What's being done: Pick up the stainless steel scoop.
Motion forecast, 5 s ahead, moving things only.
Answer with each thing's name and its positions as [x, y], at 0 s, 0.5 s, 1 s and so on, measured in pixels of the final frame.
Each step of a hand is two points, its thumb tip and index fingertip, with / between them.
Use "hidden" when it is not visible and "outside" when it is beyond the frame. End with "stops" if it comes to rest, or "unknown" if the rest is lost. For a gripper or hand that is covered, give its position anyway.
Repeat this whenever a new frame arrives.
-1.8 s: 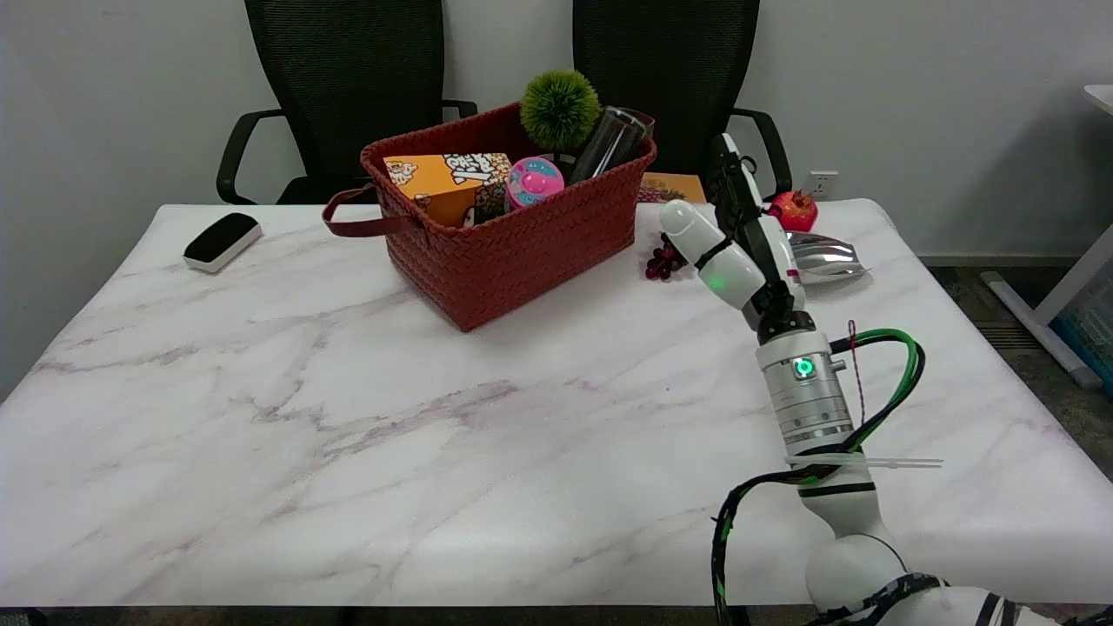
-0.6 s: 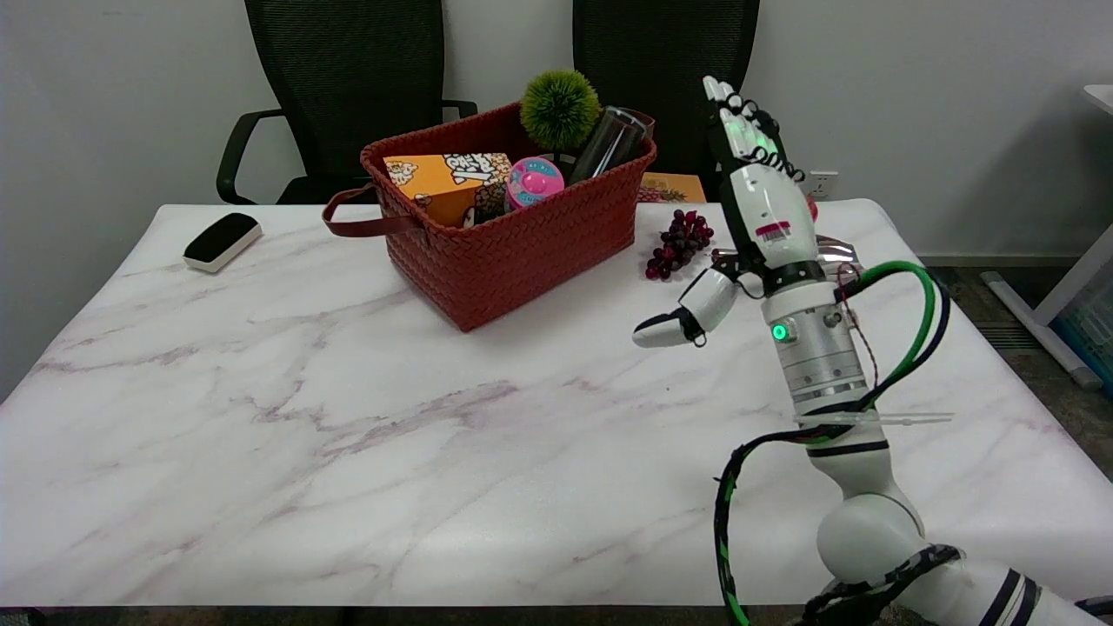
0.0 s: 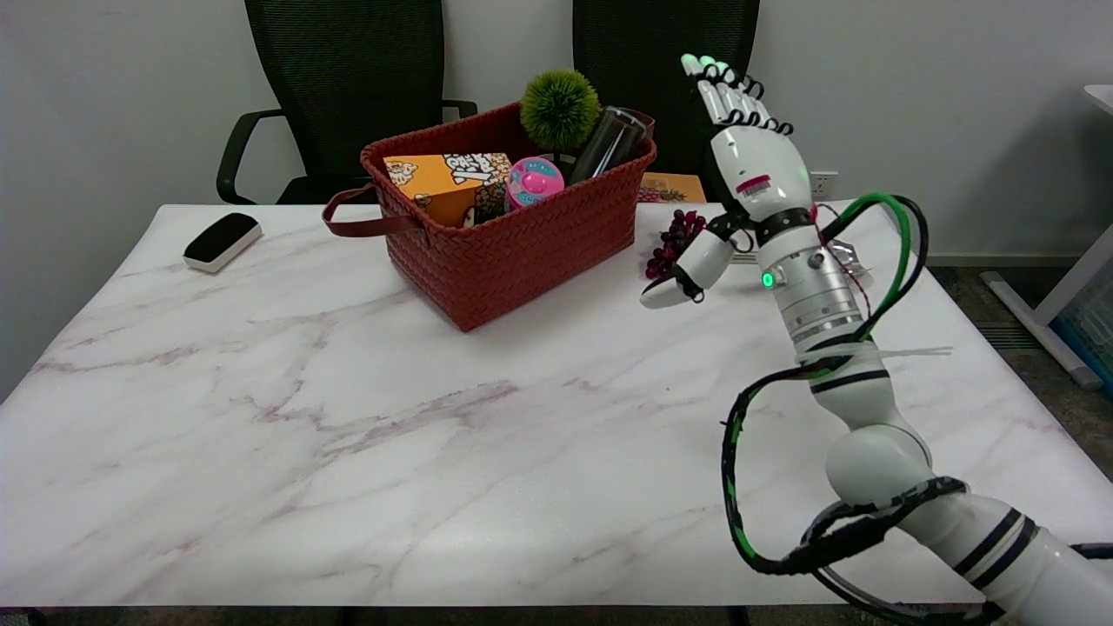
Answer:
white robot hand: [643, 301]/[685, 59] [653, 292]/[680, 91] [666, 290]/[682, 119] [681, 301]/[693, 144] [688, 312]/[699, 166] [690, 315]/[700, 180] [692, 318]/[699, 191] [700, 324]/[704, 201] [709, 327]/[708, 216] [711, 327]/[710, 212] [704, 325]/[707, 203]

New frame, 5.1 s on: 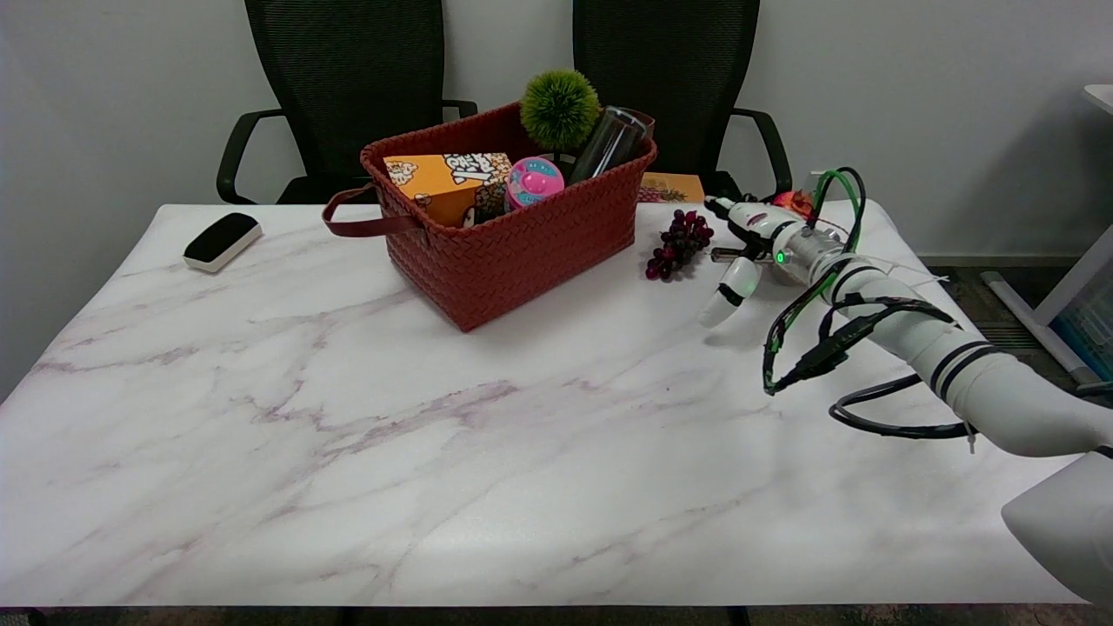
white robot hand: [703, 325]/[706, 202] [703, 329]/[700, 207] [703, 332]/[694, 212] [707, 338]/[691, 222] [716, 340]/[699, 228] [724, 338]/[706, 231] [729, 339]/[708, 245] [725, 339]/[710, 264] [722, 343]/[715, 282] [718, 336]/[718, 276] [714, 330]/[721, 271]

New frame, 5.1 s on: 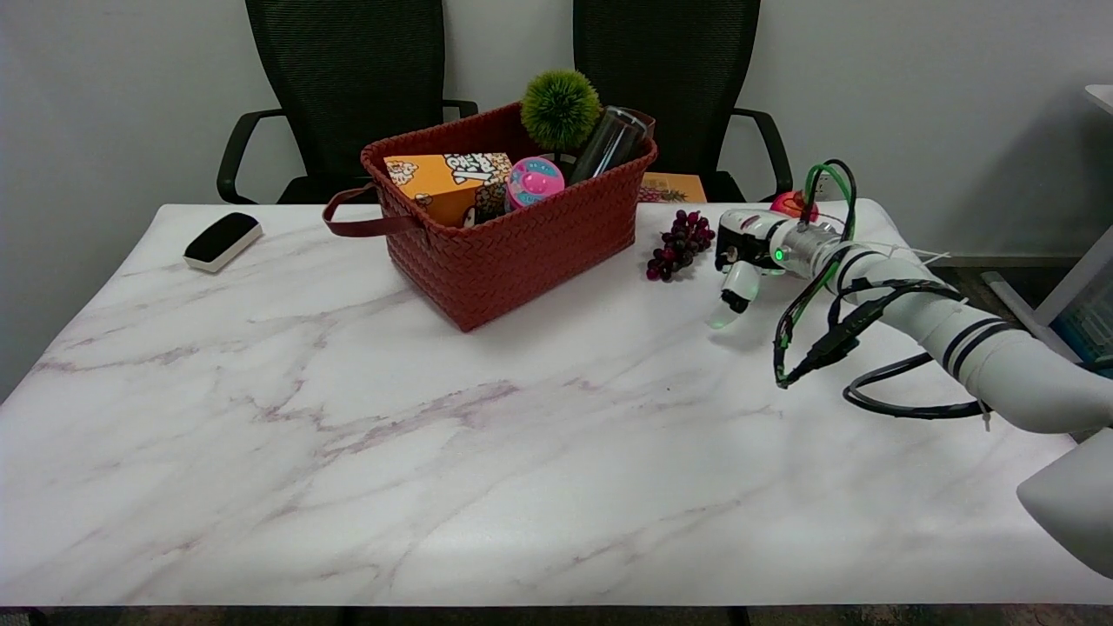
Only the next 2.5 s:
stainless steel scoop: [802, 256] [800, 245] [798, 234] [799, 215] [810, 162] [822, 108]
white robot hand: [713, 329]/[722, 270] [707, 307]/[718, 260] [701, 285]/[714, 251] [696, 260]/[712, 236] [699, 218]/[717, 201] [702, 177]/[722, 165]

